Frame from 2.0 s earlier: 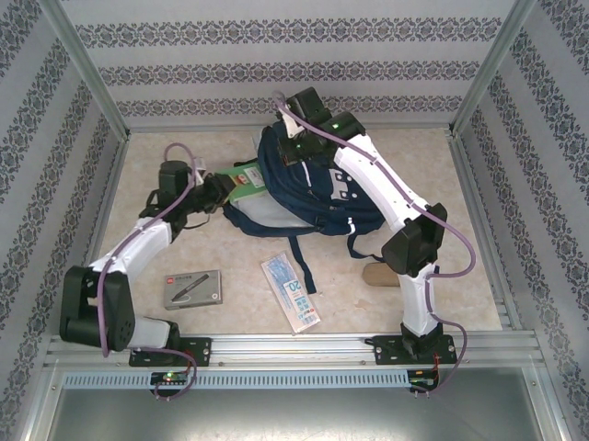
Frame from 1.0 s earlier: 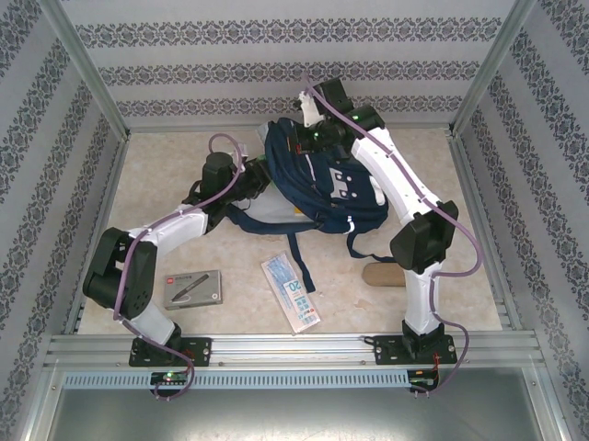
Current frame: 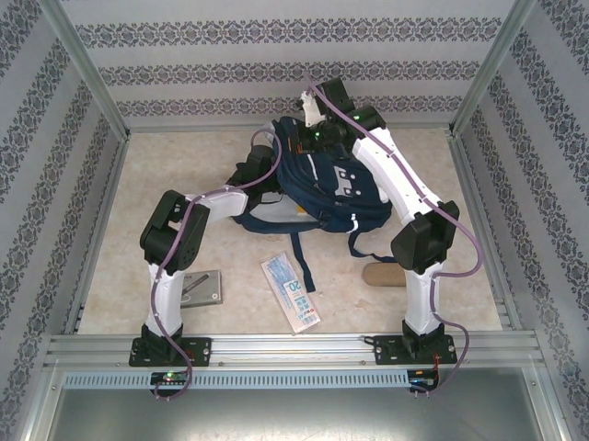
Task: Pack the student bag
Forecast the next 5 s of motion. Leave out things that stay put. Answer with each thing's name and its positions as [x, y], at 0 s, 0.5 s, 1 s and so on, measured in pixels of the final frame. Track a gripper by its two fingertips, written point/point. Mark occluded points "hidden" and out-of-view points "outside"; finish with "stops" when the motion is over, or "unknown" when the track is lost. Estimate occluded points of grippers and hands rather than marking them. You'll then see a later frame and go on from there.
robot's left gripper: [307, 175]/[310, 171] [296, 193]/[307, 184] [294, 191]/[295, 191] [303, 187]/[306, 185] [287, 188]/[300, 179] [233, 202]/[256, 188] [195, 267]/[217, 240] [190, 299]/[204, 266] [195, 305]/[201, 271] stops
robot's right gripper: [292, 146]/[292, 146] [293, 150]/[293, 150] [292, 151]/[292, 151] [294, 150]/[294, 150] [293, 154]/[293, 154] [287, 160]/[287, 160] [282, 167]/[282, 167] stops

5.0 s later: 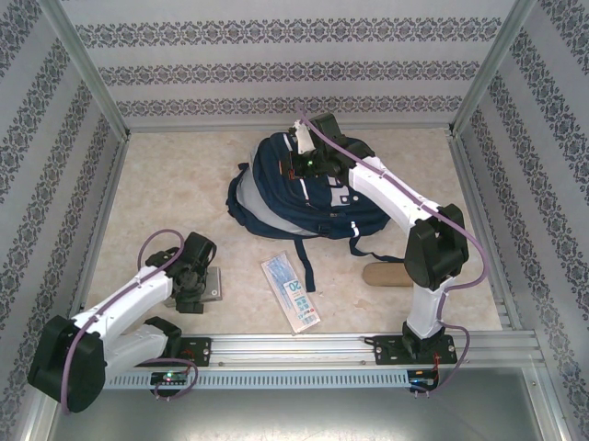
gray pen box: [193, 286] [191, 283] [197, 257] [227, 208] [256, 186] [262, 187] [265, 188] [265, 188] [266, 188] [283, 184] [294, 182]
robot's left gripper: [197, 303]/[201, 270] [196, 300]/[200, 272] [195, 276]/[204, 249] [223, 221]/[240, 200] [253, 196]/[272, 181] [254, 199]/[276, 188] [254, 202]/[282, 191] [250, 200]/[270, 191] [253, 193]/[264, 187] [265, 185]/[279, 179] [274, 181]/[290, 176]
robot's right gripper: [282, 169]/[282, 169] [282, 168]/[282, 168] [285, 166]/[285, 166] [298, 154]/[298, 154] [302, 153]/[302, 153] stops

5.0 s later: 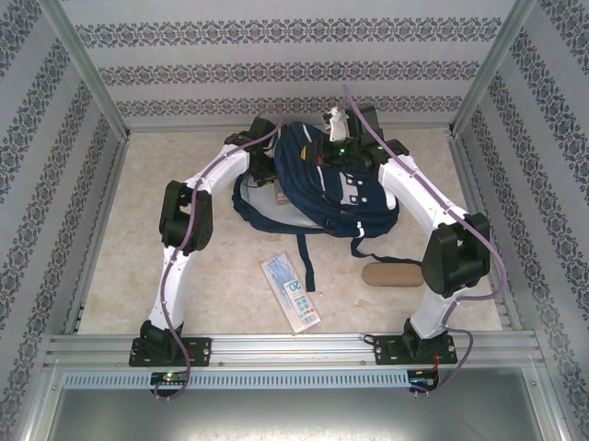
blue and white stationery pack: [291, 292] [291, 292] [291, 292] [291, 292] [291, 292] [278, 291] [250, 278] [241, 271] stops
robot's left gripper: [273, 181]/[289, 176] [260, 191]/[284, 183] [230, 212]/[255, 201] [232, 245]/[256, 235] [244, 276]/[265, 269] [224, 268]/[247, 260] [211, 274]/[234, 265] [213, 289]/[231, 280] [221, 296]/[235, 288] [221, 298]/[233, 290] [227, 293]/[238, 285]
robot's right gripper: [303, 155]/[303, 155] [305, 155]/[307, 155] [313, 159]/[320, 161] [336, 204]/[347, 206] [308, 269]/[318, 267] [292, 303]/[298, 301] [251, 276]/[256, 275] [263, 240]/[269, 239] [256, 276]/[261, 275] [257, 280]/[259, 279] [254, 281]/[256, 281]

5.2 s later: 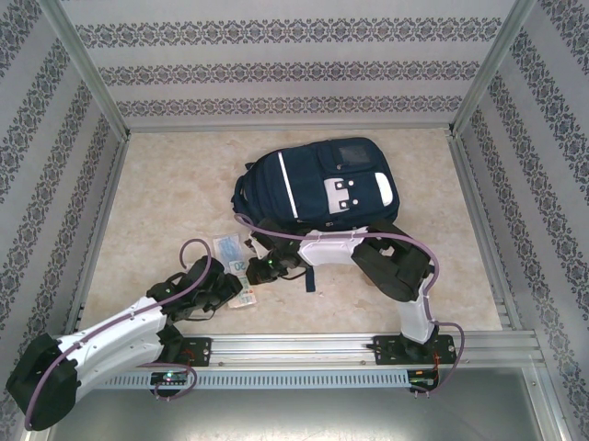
blue and white stationery pack: [235, 271] [229, 262] [225, 244] [224, 234] [235, 216] [253, 191] [274, 175] [288, 174] hidden hidden hidden
robot's left gripper: [229, 294]/[239, 286] [232, 281]/[233, 280] [229, 260]/[230, 260] [226, 254]/[227, 254] [231, 238]/[232, 237] [253, 203]/[254, 203] [276, 188]/[277, 188] [309, 188]/[310, 188] [297, 199]/[317, 188] [269, 210]/[294, 200] [238, 217]/[265, 207]
robot's right gripper: [251, 282]/[252, 282] [254, 276]/[258, 275] [259, 198]/[273, 194] [263, 191]/[274, 187] [275, 180]/[275, 180] [301, 153]/[301, 153] [301, 155]/[301, 155] [300, 153]/[300, 153] [304, 154]/[304, 154] [303, 153]/[318, 154] [371, 209]/[395, 220]

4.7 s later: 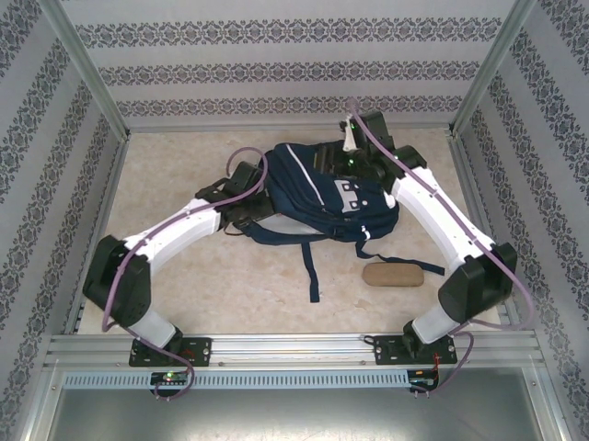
tan glasses case: [393, 275] [393, 275] [393, 273] [364, 287] [363, 287] [358, 288] [339, 295] [336, 297] [335, 300] [330, 297] [307, 293]
robot's left gripper: [254, 215]/[280, 205] [236, 219]/[264, 209] [228, 218]/[257, 208] [227, 226]/[255, 217] [222, 230]/[250, 220] [221, 232]/[249, 222] [218, 234]/[246, 224] [212, 241]/[240, 232] [210, 244]/[238, 234] [210, 245]/[238, 235] [202, 245]/[230, 235]
robot's right gripper: [321, 162]/[338, 165] [394, 232]/[416, 248] [393, 253]/[415, 270] [338, 249]/[361, 263] [347, 266]/[379, 276] [365, 275]/[393, 294] [325, 268]/[349, 280] [315, 278]/[348, 280] [333, 288]/[366, 298] [316, 281]/[344, 292] [298, 279]/[317, 282]

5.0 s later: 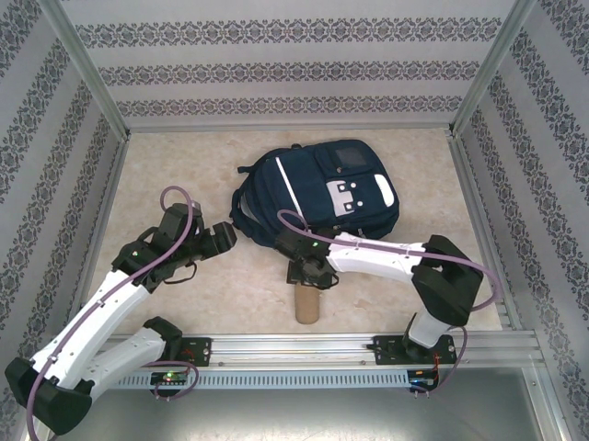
tan glasses case: [307, 293] [241, 262] [236, 260] [234, 260] [234, 262] [233, 262] [234, 261] [245, 244] [264, 210] [265, 205] [261, 206]
robot's left gripper: [202, 245]/[230, 235] [174, 240]/[205, 227] [170, 247]/[201, 233] [186, 264]/[210, 252] [206, 263]/[232, 257] [220, 258]/[250, 262] [224, 262]/[247, 269] [229, 257]/[249, 260] [257, 211]/[276, 207] [253, 212]/[270, 204] [245, 214]/[271, 204]
robot's right gripper: [297, 279]/[317, 282] [232, 251]/[251, 251] [222, 245]/[248, 244] [241, 200]/[261, 197] [268, 205]/[282, 199] [278, 201]/[278, 201] [287, 184]/[287, 184] [298, 175]/[298, 175] [299, 177]/[299, 177] stops

